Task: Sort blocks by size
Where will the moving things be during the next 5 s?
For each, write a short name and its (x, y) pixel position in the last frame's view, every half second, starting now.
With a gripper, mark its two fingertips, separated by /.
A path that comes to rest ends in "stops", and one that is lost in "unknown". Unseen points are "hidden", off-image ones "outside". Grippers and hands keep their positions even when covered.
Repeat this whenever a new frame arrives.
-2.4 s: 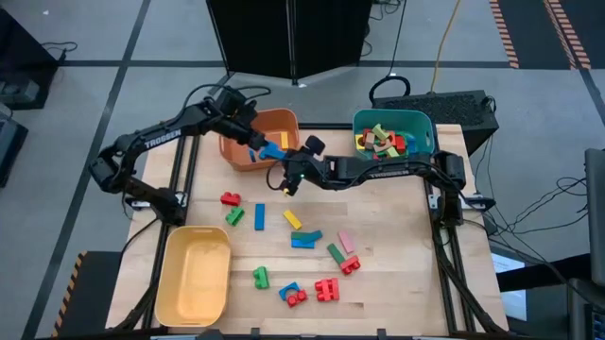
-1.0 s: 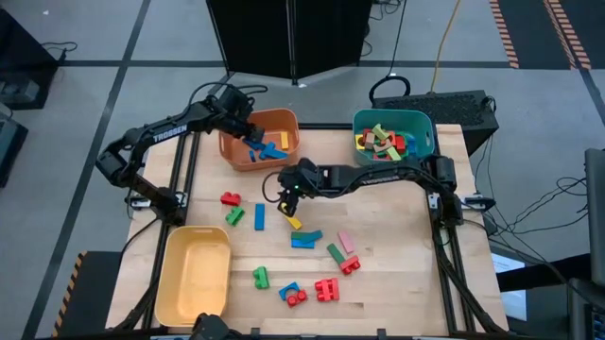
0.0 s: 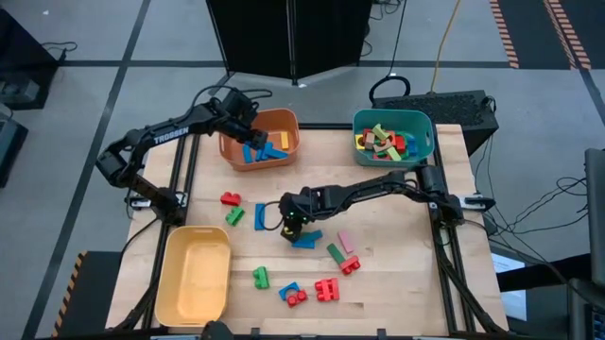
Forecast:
yellow rectangular block: hidden hidden hidden hidden (285, 187) (285, 179) (282, 175) (283, 175) (284, 175) (283, 170) (282, 163)
robot's left gripper: (257, 139)/(265, 143) (259, 139)/(267, 143) (261, 142)/(268, 145) (265, 147)/(272, 150) (274, 156)/(277, 159) (279, 165)/(277, 172) (282, 174)/(278, 183) (283, 172)/(279, 181) (285, 173)/(282, 181) (284, 176)/(283, 178) (279, 162)/(280, 164)
robot's right gripper: (285, 224)/(290, 214) (291, 222)/(296, 212) (292, 224)/(297, 216) (294, 218)/(295, 216) (288, 198)/(290, 196) (286, 180)/(288, 178) (285, 183)/(287, 180) (284, 179)/(285, 177) (284, 179)/(285, 177) (284, 180)/(285, 178) (287, 175)/(293, 168)

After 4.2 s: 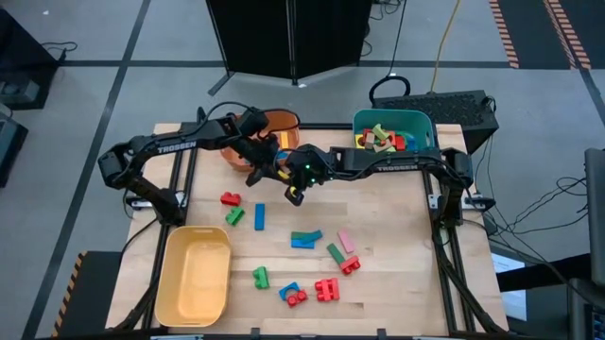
yellow rectangular block: (284, 175) (283, 168) (282, 161) (277, 149) (262, 134) (261, 142) (261, 151) (259, 154) stops
robot's left gripper: (284, 176)/(283, 179) (284, 171)/(284, 174) (276, 158)/(277, 160) (272, 150)/(273, 152) (260, 133)/(262, 135) (255, 136)/(257, 138) (253, 135)/(259, 141) (246, 135)/(253, 141) (233, 142)/(242, 146) (228, 157)/(237, 159) (230, 161)/(239, 163)
robot's right gripper: (284, 180)/(285, 177) (285, 178)/(288, 173) (287, 175)/(294, 168) (288, 188)/(294, 182) (279, 191)/(284, 185) (275, 190)/(279, 182) (275, 190)/(279, 183) (276, 205)/(275, 195) (275, 212)/(272, 203) (257, 213)/(255, 205) (259, 210)/(259, 209)

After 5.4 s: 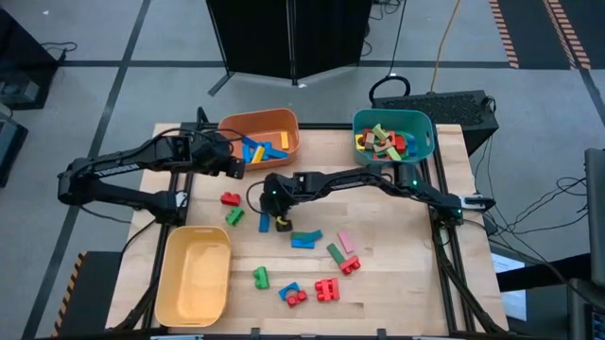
blue rectangular block: (265, 219) (276, 217) (277, 217) (277, 217) (278, 218) (285, 217) (286, 205) (281, 184) (274, 167) (271, 160) (271, 155)
robot's left gripper: (231, 164)/(240, 166) (232, 165)/(241, 168) (232, 169)/(241, 172) (231, 173)/(241, 175) (232, 175)/(241, 177) (232, 174)/(241, 176) (233, 174)/(242, 176) (250, 167)/(258, 168) (253, 160)/(260, 160) (257, 160)/(265, 161) (276, 158)/(281, 160)
robot's right gripper: (269, 212)/(269, 212) (280, 208)/(280, 208) (282, 214)/(276, 207) (287, 223)/(270, 211) (291, 221)/(279, 211) (298, 216)/(293, 210) (297, 209)/(294, 204) (293, 187)/(291, 180) (282, 167)/(282, 159) stops

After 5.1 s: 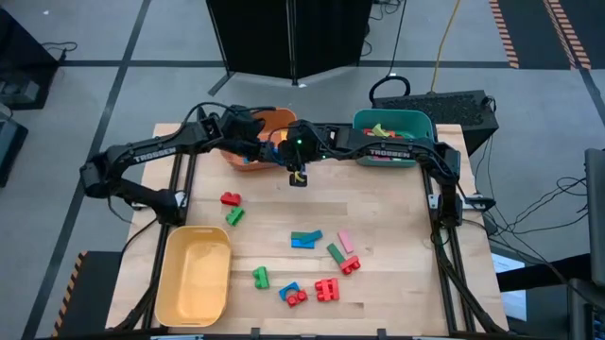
blue rectangular block: (271, 154) (268, 144) (262, 131) (275, 140) (277, 142) stops
robot's left gripper: (277, 158)/(281, 159) (274, 146)/(275, 146) (264, 130)/(266, 130) (268, 135)/(270, 136) (270, 135)/(273, 135) (267, 129)/(274, 129) (260, 113)/(266, 113) (263, 117)/(269, 116) (277, 135)/(283, 138) (288, 164)/(293, 170) (290, 188)/(295, 194)
robot's right gripper: (281, 162)/(281, 154) (285, 152)/(287, 141) (302, 157)/(306, 143) (315, 177)/(318, 164) (314, 191)/(317, 179) (317, 195)/(319, 182) (329, 194)/(333, 181) (349, 209)/(352, 197) (355, 228)/(355, 215) (357, 248)/(350, 236) (355, 242)/(343, 237)

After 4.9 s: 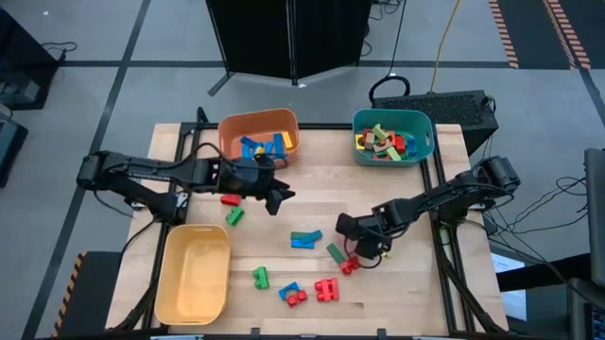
pink rectangular block: (346, 242) (345, 242) (343, 242) (337, 231) (312, 197) (305, 184) (305, 182) (305, 182) (304, 180) (293, 162) (273, 145)
robot's left gripper: (290, 186)/(295, 193) (288, 190)/(293, 197) (287, 189)/(292, 196) (287, 186)/(293, 191) (287, 181)/(294, 183) (286, 183)/(297, 185) (301, 185)/(310, 186) (303, 179)/(308, 180) (305, 180)/(306, 180) (299, 163)/(301, 164) (272, 146)/(274, 146)
robot's right gripper: (357, 243)/(346, 237) (351, 243)/(339, 240) (347, 238)/(342, 236) (343, 229)/(339, 224) (315, 200)/(314, 193) (308, 185)/(308, 178) (307, 184)/(307, 178) (307, 184)/(308, 178) (307, 184)/(308, 177) (311, 181)/(313, 170) (316, 189)/(318, 179)

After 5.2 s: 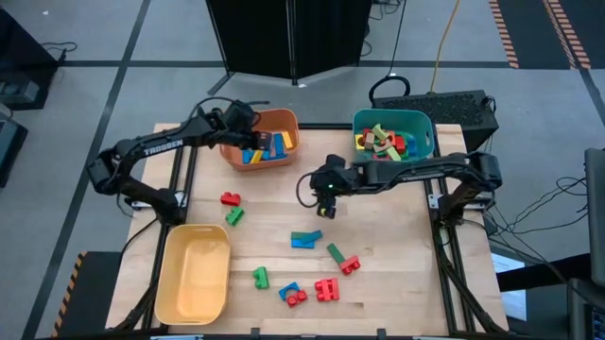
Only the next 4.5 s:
teal rectangular block: (311, 237) (311, 237) (311, 237) (311, 237) (311, 237) (308, 227) (303, 206) (297, 184) (297, 178) (297, 171)
robot's left gripper: (261, 143)/(264, 143) (254, 137)/(257, 137) (253, 140)/(260, 140) (265, 148)/(271, 149) (271, 157)/(278, 159) (281, 168)/(286, 170) (287, 178)/(290, 180) (288, 178)/(292, 179) (290, 175)/(294, 177) (292, 171)/(292, 171)
robot's right gripper: (313, 193)/(316, 182) (311, 208)/(312, 198) (314, 224)/(313, 214) (317, 240)/(313, 230) (317, 240)/(313, 230) (315, 236)/(314, 232) (309, 205)/(310, 200) (302, 188)/(303, 183) (297, 181)/(299, 175) (297, 176)/(301, 167)

